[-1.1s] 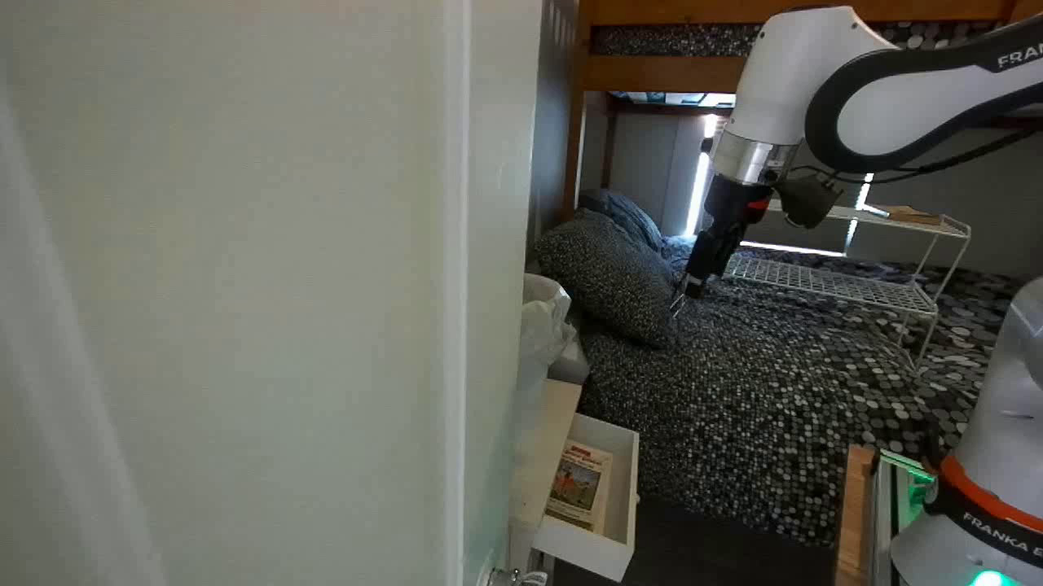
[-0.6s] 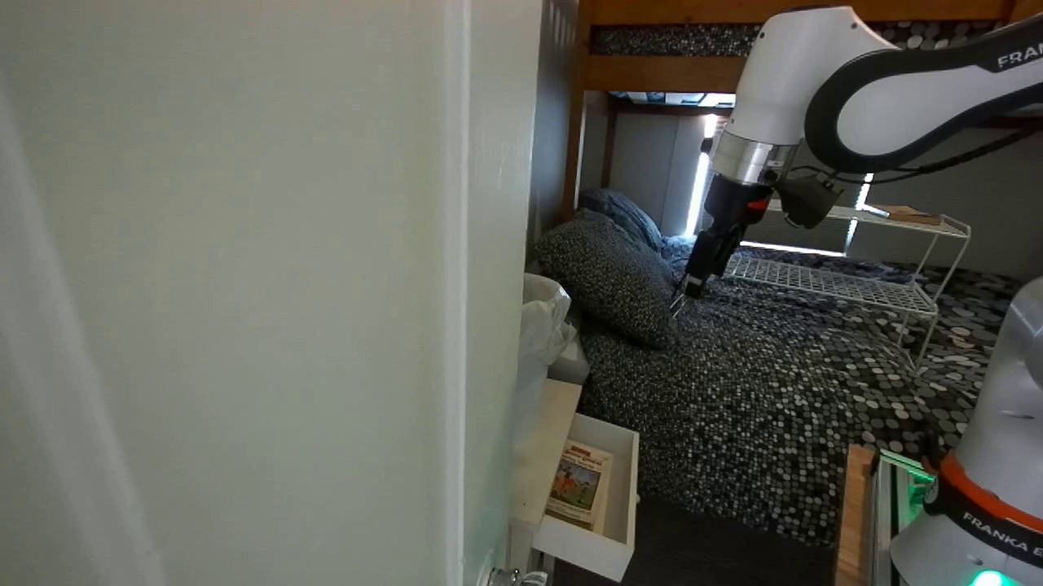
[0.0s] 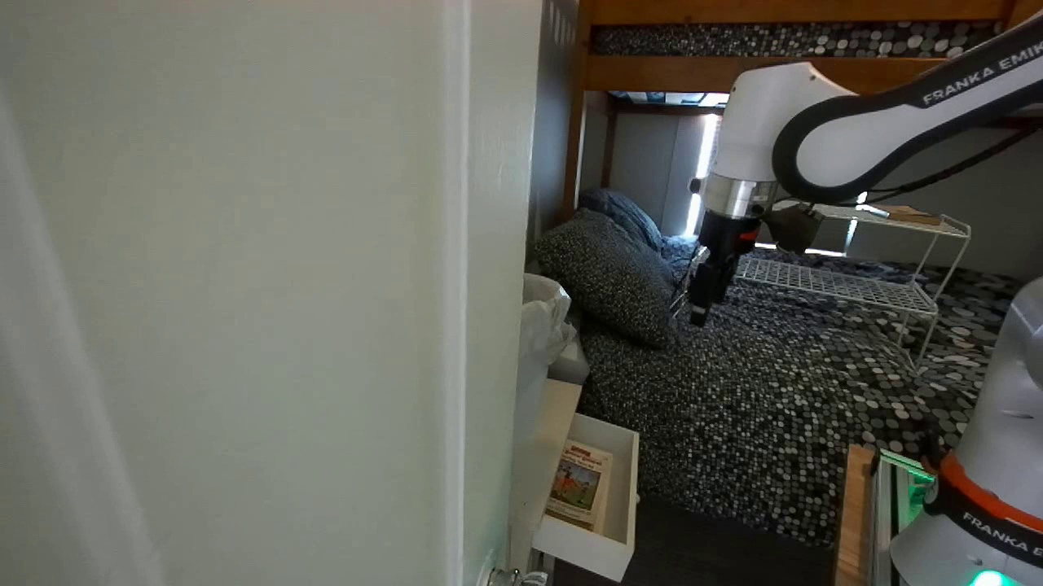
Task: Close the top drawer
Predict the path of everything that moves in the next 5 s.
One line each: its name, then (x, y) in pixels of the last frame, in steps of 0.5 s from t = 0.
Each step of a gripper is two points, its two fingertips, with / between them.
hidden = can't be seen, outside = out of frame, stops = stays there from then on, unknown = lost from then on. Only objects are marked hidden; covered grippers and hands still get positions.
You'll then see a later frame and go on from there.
illustrated paperback book: (577, 485) (577, 485) (577, 485) (577, 485) (577, 485) (577, 485) (577, 485) (577, 485) (575, 484) (571, 482) (557, 479)
gripper: (714, 302)/(698, 324) (700, 350)/(688, 372) (706, 412)/(696, 438) (708, 445)/(701, 474) (706, 443)/(699, 473) (700, 465)/(692, 495) (685, 495)/(683, 527) (660, 492)/(660, 526) (642, 492)/(640, 525) (628, 490)/(626, 522) (608, 477)/(606, 509)

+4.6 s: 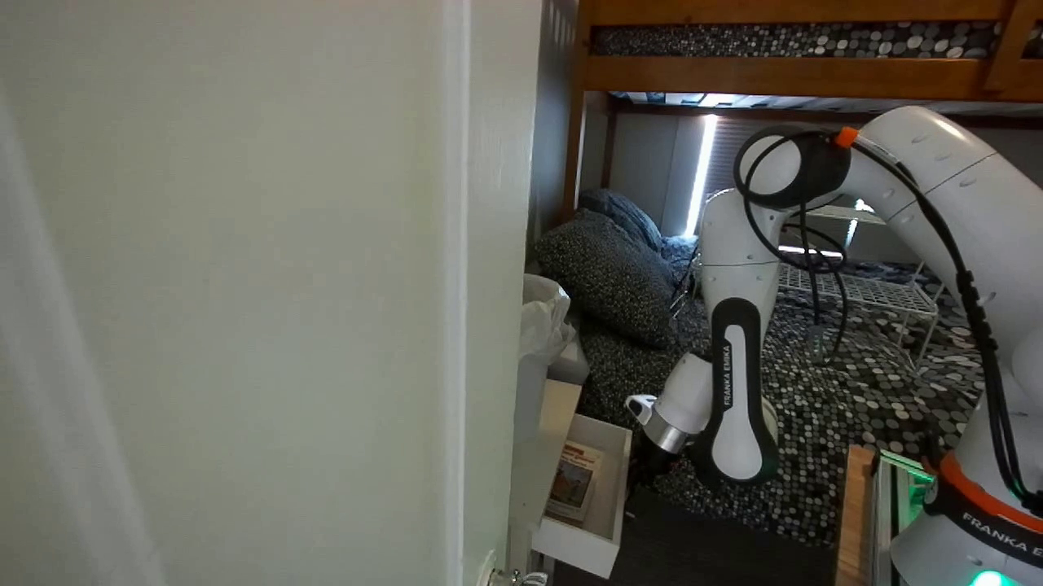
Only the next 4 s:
white drawer: (579, 492) (563, 487) (546, 482) (534, 478) stops
gripper: (624, 487)/(622, 519) (604, 477)/(602, 508) (581, 480)/(578, 509) (564, 476)/(562, 506) (554, 473)/(552, 504) (573, 472)/(566, 502) (615, 486)/(605, 517) (647, 471)/(632, 502) (635, 418)/(614, 442)

